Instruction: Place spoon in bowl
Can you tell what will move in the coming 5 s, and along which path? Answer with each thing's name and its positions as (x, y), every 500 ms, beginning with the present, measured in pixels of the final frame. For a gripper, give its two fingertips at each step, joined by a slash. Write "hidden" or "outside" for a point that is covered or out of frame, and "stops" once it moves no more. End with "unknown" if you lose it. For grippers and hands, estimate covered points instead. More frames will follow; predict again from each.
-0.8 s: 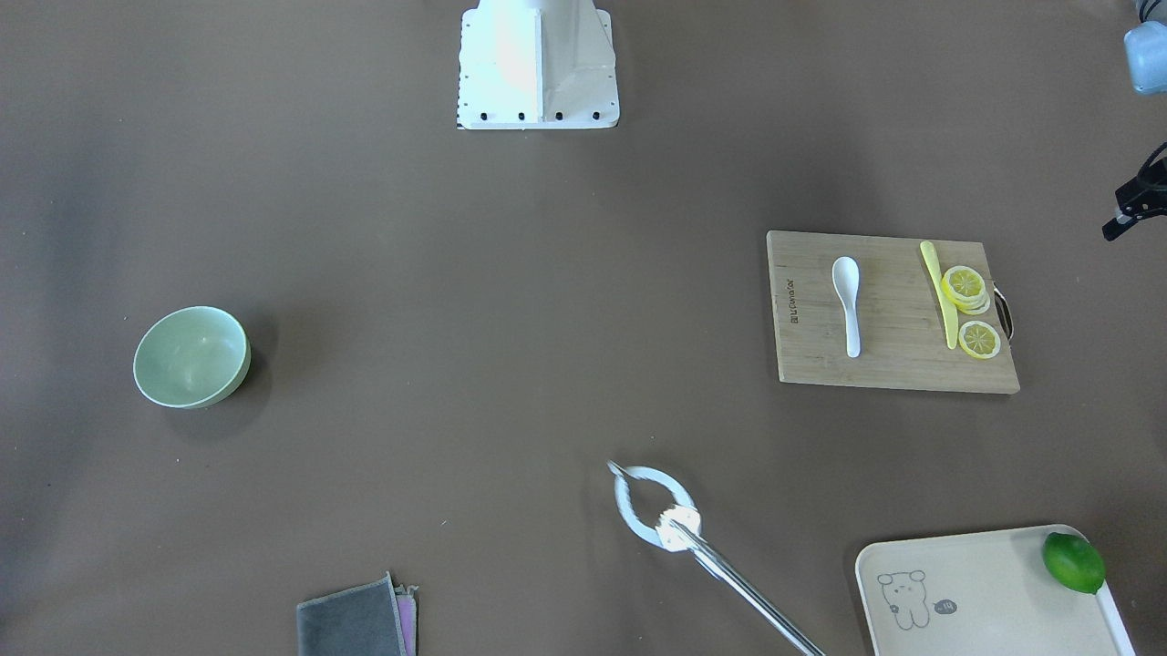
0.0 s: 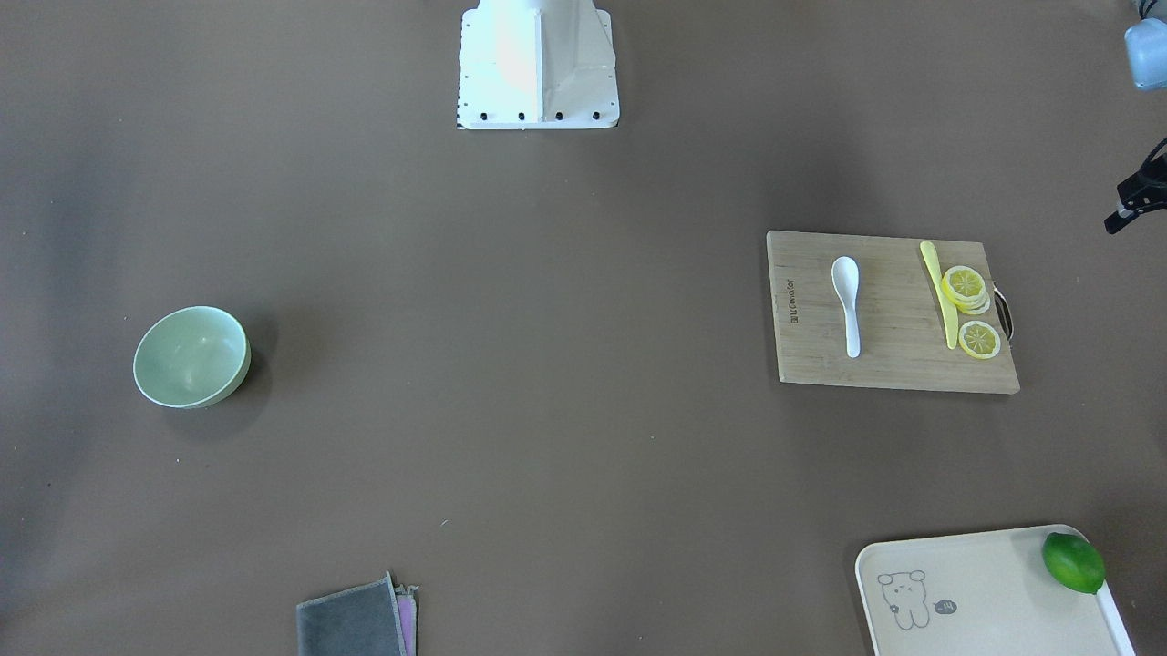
light green bowl: (192, 357) (192, 357) (192, 357) (192, 357) (192, 357) (192, 357) (249, 345) (350, 323) (450, 302) (497, 285) (535, 269)
white spoon: (848, 302) (848, 302) (848, 302) (848, 302) (848, 302) (848, 302) (849, 303) (851, 304) (853, 304) (774, 282) (682, 256)
robot's left gripper: outside/(1111, 231) outside/(1110, 229) (1149, 251)/(1085, 236) (1037, 279)/(976, 270) (958, 292)/(896, 286) (948, 296)/(886, 291) (930, 297)/(872, 292) (897, 310)/(845, 306) (875, 316)/(842, 313) (828, 311)/(818, 310) (705, 272)/(694, 271)
robot's right gripper: outside outside (5, 299)/outside (99, 325)/(28, 335) (142, 356)/(75, 364) (164, 361)/(104, 369) (174, 361)/(162, 363) (291, 348)/(288, 348) (413, 307)/(410, 307) (474, 279)/(471, 280) (508, 264)/(504, 264)

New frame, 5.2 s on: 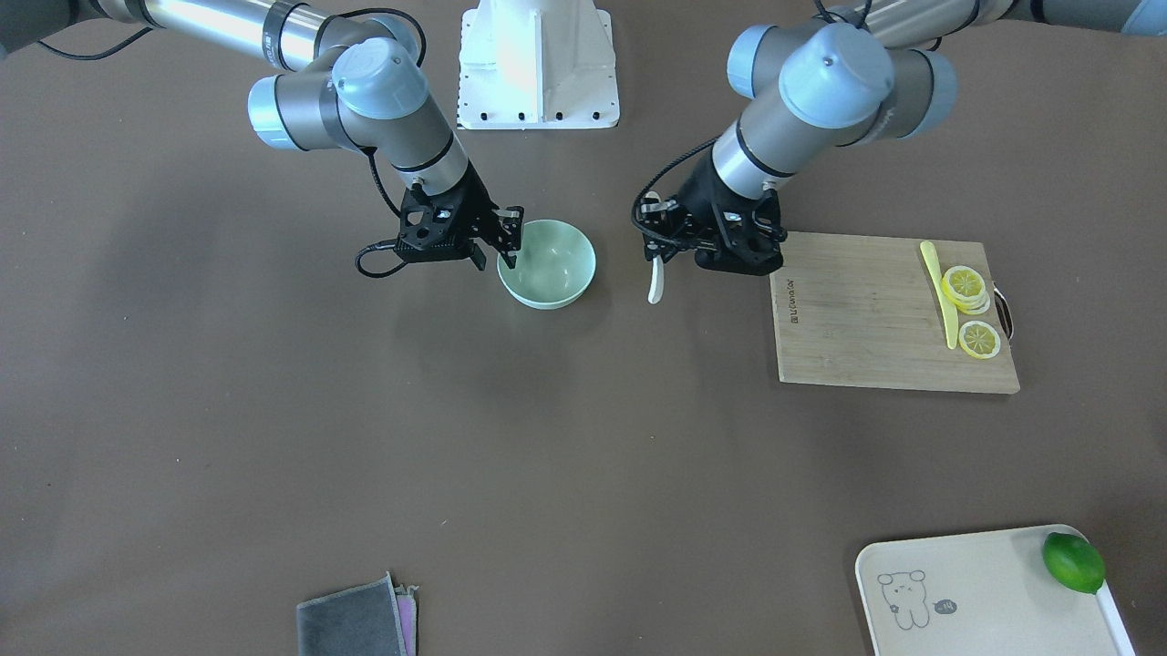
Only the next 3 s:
white spoon: (655, 248) (611, 263) (568, 278) (549, 284) stops
robot's left gripper: (662, 258)/(651, 257) (572, 240)/(562, 238) (623, 256)/(570, 244) (836, 305)/(774, 288) (1095, 295)/(1027, 270) outside/(1156, 239) outside
robot's right gripper: (512, 263)/(486, 266) (403, 277)/(342, 283) (342, 293)/(280, 298) (258, 308)/(193, 314) (73, 321)/(0, 334) outside outside

